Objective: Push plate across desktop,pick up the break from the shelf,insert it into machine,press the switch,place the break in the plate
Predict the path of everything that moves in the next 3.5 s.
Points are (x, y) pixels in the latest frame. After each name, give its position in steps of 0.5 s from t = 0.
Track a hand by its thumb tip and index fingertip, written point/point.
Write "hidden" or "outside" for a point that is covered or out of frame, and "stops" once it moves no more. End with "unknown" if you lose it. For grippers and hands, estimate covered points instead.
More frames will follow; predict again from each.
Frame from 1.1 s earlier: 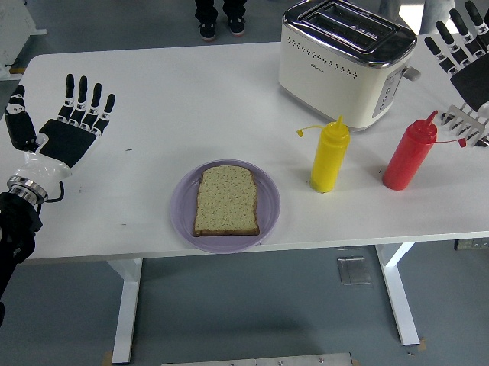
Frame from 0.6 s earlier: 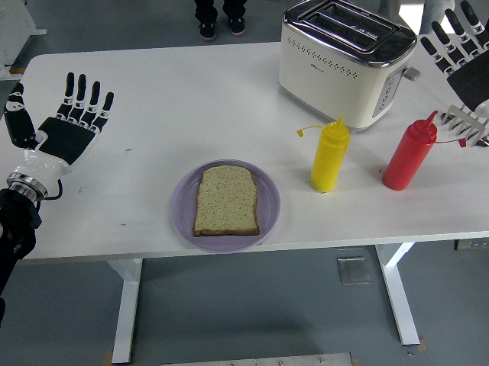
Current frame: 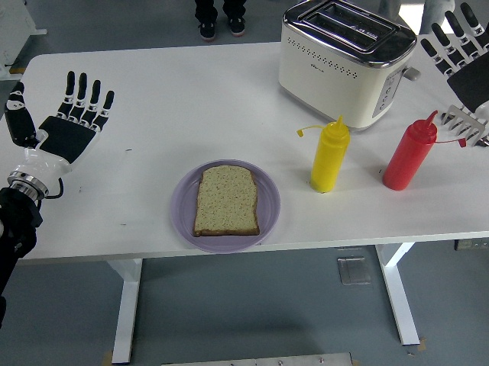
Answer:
right robot hand: (487, 0)/(463, 4) (487, 5)/(460, 10) (487, 8)/(457, 13) (486, 10)/(455, 15) (485, 11)/(454, 16) (483, 12)/(453, 17) (482, 14)/(452, 19) (480, 15)/(451, 20)

